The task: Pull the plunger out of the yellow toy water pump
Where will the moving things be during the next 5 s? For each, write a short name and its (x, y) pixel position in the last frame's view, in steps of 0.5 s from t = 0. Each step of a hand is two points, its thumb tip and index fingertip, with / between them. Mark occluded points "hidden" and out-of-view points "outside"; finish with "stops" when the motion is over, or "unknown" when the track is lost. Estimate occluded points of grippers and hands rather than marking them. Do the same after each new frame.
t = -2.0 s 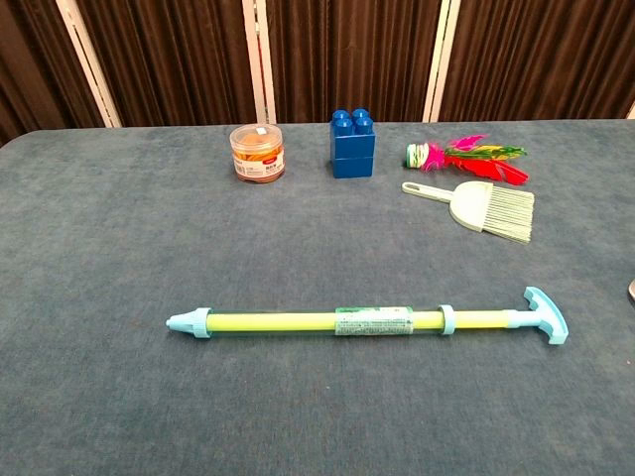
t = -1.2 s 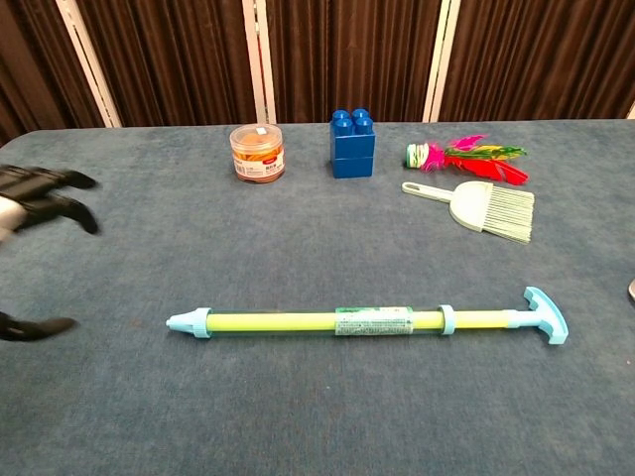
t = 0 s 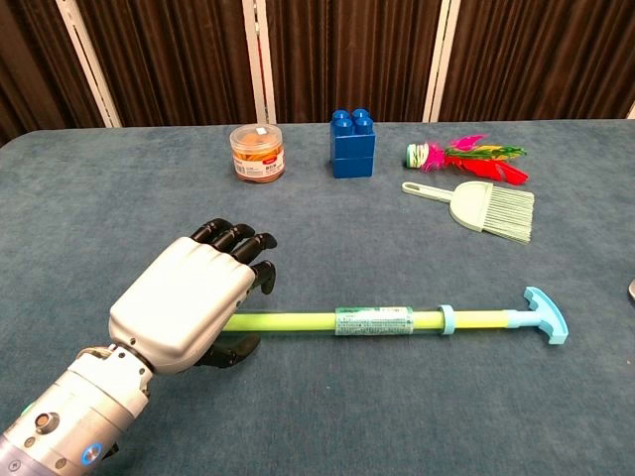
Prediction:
yellow toy water pump: (368, 320) (365, 323) (366, 314) (364, 304) (371, 314) (379, 330) (368, 334) (355, 331) (355, 333) (352, 327) (361, 317)
left robot hand: (259, 338)/(267, 293) (261, 345)/(259, 315) (267, 336)/(263, 306) (278, 335)/(271, 303) (284, 344)/(277, 311) (289, 361)/(283, 327) (280, 364)/(273, 329) (268, 362)/(261, 327) (269, 365)/(261, 331) (264, 357)/(256, 324) (258, 350)/(250, 315)
right robot hand: outside outside outside outside (589, 366)/(555, 285) (520, 359)/(489, 287) (492, 341)/(466, 288) (506, 331)/(482, 292) (512, 331)/(490, 299) (514, 324)/(505, 302) (530, 304)/(539, 290)

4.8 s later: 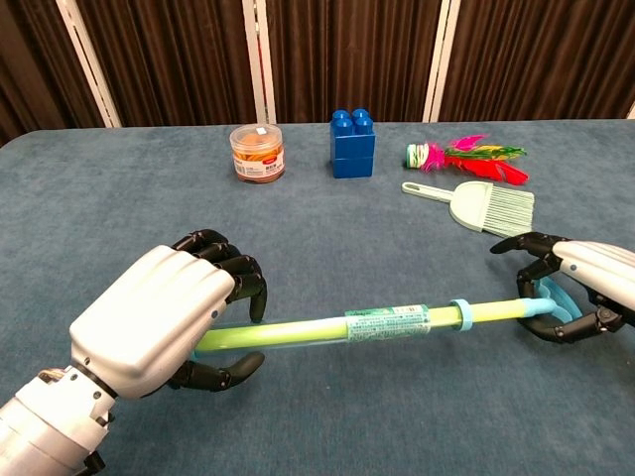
yellow toy water pump: (357, 326) (365, 307) (370, 290) (373, 280) (371, 277) (363, 281) (356, 281) (353, 288) (355, 289) (367, 281) (365, 272)
left robot hand: (264, 355)/(256, 321) (251, 344)/(242, 308) (240, 333)/(231, 296) (226, 329)/(217, 289) (206, 333)/(198, 292) (182, 346)/(175, 303) (157, 353)/(151, 307) (141, 373)/(137, 322) (145, 368)/(140, 318) (130, 314)/(133, 247) (98, 283)/(107, 194)
right robot hand: (519, 317)/(527, 302) (543, 290)/(553, 276) (564, 267)/(576, 254) (586, 251)/(598, 237) (606, 239)/(619, 222) (612, 232)/(625, 217) (617, 225)/(630, 206) (630, 219)/(633, 198) (630, 219)/(633, 200) (629, 235)/(633, 197) outside

